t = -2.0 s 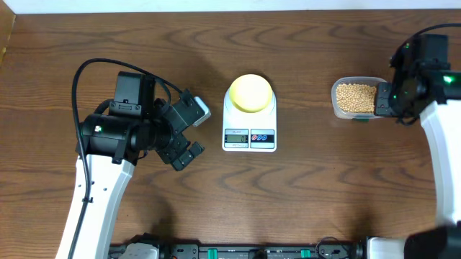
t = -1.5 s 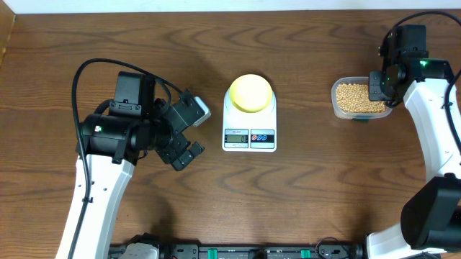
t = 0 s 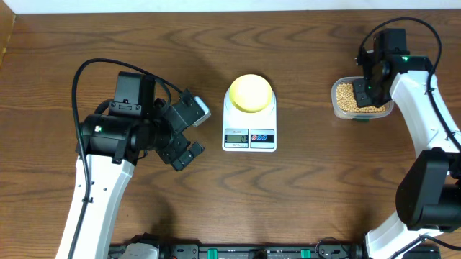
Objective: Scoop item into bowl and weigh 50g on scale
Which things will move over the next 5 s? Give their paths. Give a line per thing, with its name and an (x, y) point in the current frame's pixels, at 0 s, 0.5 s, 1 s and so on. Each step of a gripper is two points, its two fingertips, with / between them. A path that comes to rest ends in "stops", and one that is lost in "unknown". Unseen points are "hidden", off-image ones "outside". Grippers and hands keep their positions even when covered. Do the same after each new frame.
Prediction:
yellow measuring scoop: hidden hidden (362, 94) (366, 98) (370, 99) (375, 98) (378, 97) (377, 97) (376, 91) (349, 87) (323, 82)
robot's right gripper: (368, 97)/(368, 97) (360, 101)/(360, 101) (361, 102)/(361, 102) (364, 104)/(364, 104) (370, 109)/(370, 109) (379, 107)/(379, 107) (387, 106)/(387, 106) (386, 108)/(386, 108) (386, 103)/(386, 103) (378, 95)/(378, 95) (337, 93)/(337, 93)

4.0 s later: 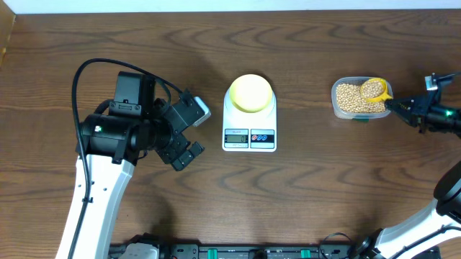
yellow measuring scoop: (376, 91) (349, 87) (323, 82) (296, 78) (282, 83) (268, 88) (262, 88) (257, 87) (259, 81) stops
robot's right gripper: (386, 103)/(386, 103) (378, 95)/(378, 95) (337, 93)/(337, 93) (308, 89)/(308, 89) (288, 94)/(288, 94) (278, 96)/(278, 96) (274, 94)/(274, 94) (267, 94)/(267, 94) (270, 89)/(270, 89) stops

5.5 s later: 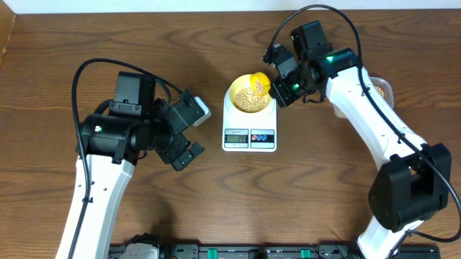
yellow measuring scoop: (261, 85) (257, 82) (258, 80) (256, 80) (271, 71) (294, 56) hidden hidden (354, 97) (366, 94) (379, 91)
robot's right gripper: (271, 93)/(271, 93) (267, 91)/(267, 91) (268, 91)/(268, 91) (267, 91)/(267, 91) (263, 89)/(263, 89) (374, 72)/(374, 72) (366, 99)/(366, 99) (351, 103)/(351, 103) (356, 105)/(356, 105) (367, 109)/(367, 109) (386, 104)/(386, 104)

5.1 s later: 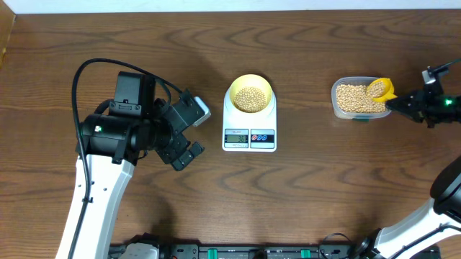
yellow measuring scoop: (382, 91) (364, 87) (319, 81) (286, 80) (259, 80) stops
robot's right gripper: (388, 104)/(388, 104) (380, 98)/(380, 98) (329, 95)/(329, 95) (281, 96)/(281, 96) (268, 92)/(268, 92) stops

